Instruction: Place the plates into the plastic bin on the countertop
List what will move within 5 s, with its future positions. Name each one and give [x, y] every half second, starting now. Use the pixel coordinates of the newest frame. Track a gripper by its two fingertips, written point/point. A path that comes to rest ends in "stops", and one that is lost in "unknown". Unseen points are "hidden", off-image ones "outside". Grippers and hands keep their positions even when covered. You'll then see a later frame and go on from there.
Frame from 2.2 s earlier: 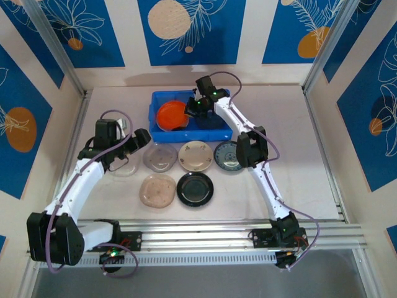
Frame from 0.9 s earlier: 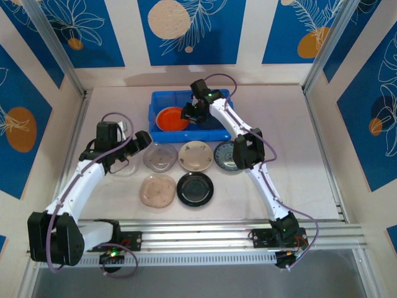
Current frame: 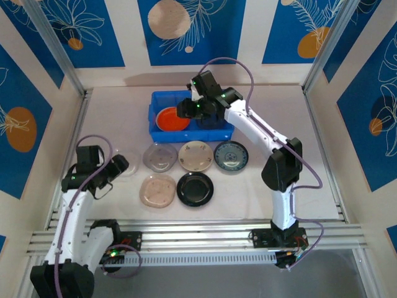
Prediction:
clear plastic plate: [123, 162] [123, 162] [123, 162] [124, 161] [121, 150] [123, 126] [155, 124] [169, 126] [175, 121] [188, 111] [201, 101]
robot's left gripper: [109, 176]/[123, 164] [110, 187]/[118, 175] [109, 180]/[114, 171] [111, 177]/[114, 173] [106, 165]/[107, 165] [106, 131]/[106, 131] [143, 127]/[143, 127] [149, 125]/[149, 125] [155, 123]/[155, 123] [171, 112]/[172, 112] [189, 92]/[190, 92]
robot's right gripper: [180, 113]/[190, 114] [186, 117]/[194, 117] [187, 115]/[194, 116] [188, 115]/[194, 116] [187, 115]/[193, 116] [177, 111]/[185, 110] [174, 113]/[182, 111] [176, 117]/[181, 116] [185, 121]/[185, 122] [200, 112]/[210, 115] [226, 103]/[237, 107]

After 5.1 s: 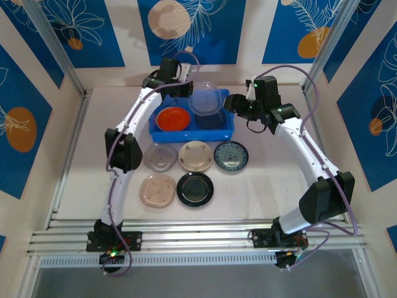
clear plastic plate: [205, 99] [208, 110] [211, 113] [211, 115] stops
robot's left gripper: [192, 91]/[192, 91] [196, 102]/[196, 102] [200, 107]/[200, 107] [197, 106]/[202, 106] [195, 106]/[204, 106] [181, 89]/[201, 91] [179, 130]/[197, 130] [185, 146]/[202, 145] [188, 146]/[204, 145] stops
robot's right gripper: [227, 104]/[238, 108] [228, 105]/[239, 109] [229, 105]/[240, 109] [228, 106]/[239, 110] [228, 107]/[238, 111] [240, 127]/[250, 131] [249, 150]/[256, 155] [247, 158]/[252, 162] [245, 164]/[250, 168] [242, 161]/[246, 165] [243, 161]/[244, 162]

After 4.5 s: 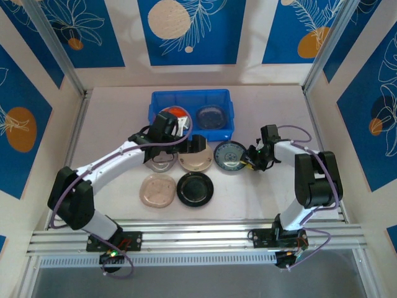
blue patterned plate: [231, 156] [233, 155] [234, 155] [229, 153] [216, 151] [213, 142] [202, 122] [186, 108] [177, 113] [175, 116] [174, 117]
robot's left gripper: [189, 147]/[205, 145] [189, 147]/[206, 146] [189, 147]/[206, 147] [191, 148]/[206, 147] [201, 146]/[206, 146] [203, 142]/[204, 141] [176, 136]/[188, 131] [147, 132]/[161, 127] [146, 139]/[161, 132] stops
robot's right gripper: [242, 162]/[247, 165] [244, 162]/[244, 162] [248, 160]/[249, 161] [248, 158]/[249, 158] [234, 155]/[234, 155] [228, 145]/[230, 146] [214, 120]/[215, 120] [196, 104]/[196, 104] [189, 112]/[190, 113] [185, 115]/[186, 115] [185, 117]/[185, 117]

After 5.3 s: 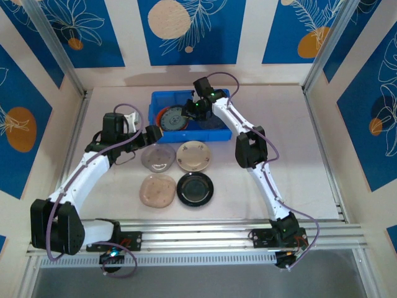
gray translucent plate: [158, 158] [158, 158] [158, 158] [158, 158] [158, 158] [158, 158] [158, 158] [159, 157] [160, 156] [159, 152] [159, 144]
robot's left gripper: [147, 140]/[160, 133] [147, 140]/[161, 134] [148, 139]/[161, 133] [144, 140]/[159, 135] [132, 144]/[144, 143] [135, 154]/[144, 152] [139, 155]/[146, 154] [142, 157]/[147, 156] [144, 155]/[145, 155] [142, 152]/[143, 152] [139, 148]/[139, 148]
robot's right gripper: [183, 116]/[187, 117] [187, 117]/[191, 118] [187, 119]/[190, 120] [189, 114]/[193, 115] [195, 105]/[200, 106] [198, 114]/[203, 115] [198, 116]/[203, 117] [200, 116]/[204, 117] [200, 117]/[204, 117] [196, 119]/[200, 120] [186, 131]/[194, 134]

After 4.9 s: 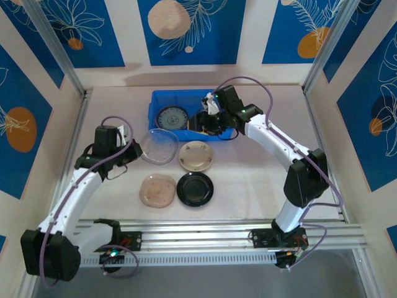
gray translucent plate: [159, 147] [159, 137] [164, 136] [168, 130] [172, 123] [184, 117] [203, 110] [208, 113] [210, 116] stops
robot's left gripper: [140, 150]/[140, 150] [142, 143]/[142, 143] [146, 141]/[147, 141] [148, 137]/[148, 137] [150, 132]/[151, 132] [167, 113]/[168, 113] [187, 108]/[187, 108] [192, 110]/[192, 110] [197, 113]/[197, 112] [192, 111]/[202, 107] [188, 109]/[205, 104]
robot's right gripper: [189, 128]/[197, 131] [179, 133]/[187, 136] [180, 139]/[181, 139] [182, 141]/[182, 141] [190, 128]/[199, 132] [225, 108]/[234, 113] [232, 111]/[241, 117] [235, 111]/[243, 117] [234, 113]/[243, 119] stops

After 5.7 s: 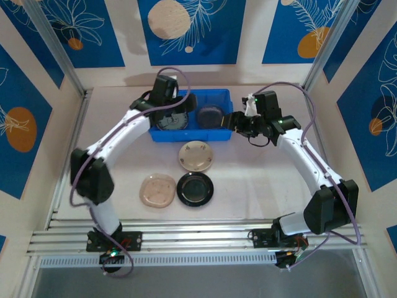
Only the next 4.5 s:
black plate: [195, 189] [195, 189] [195, 189] [194, 189] [193, 188] [193, 183] [192, 172] [189, 158] [187, 143] [178, 112]
robot's left gripper: [172, 105]/[193, 102] [154, 141]/[171, 140] [150, 171]/[166, 169] [152, 169]/[168, 167] [153, 171]/[168, 168] [155, 170]/[170, 167] [168, 161]/[177, 159] [175, 154]/[176, 154] [169, 149]/[178, 145] [144, 138]/[160, 129]
robot's right gripper: [223, 124]/[232, 127] [215, 162]/[222, 163] [211, 183]/[218, 184] [210, 188]/[216, 189] [210, 189]/[211, 189] [213, 184]/[214, 184] [209, 171]/[209, 171] [207, 158]/[209, 159] [201, 138]/[201, 138] [191, 104]/[192, 104]

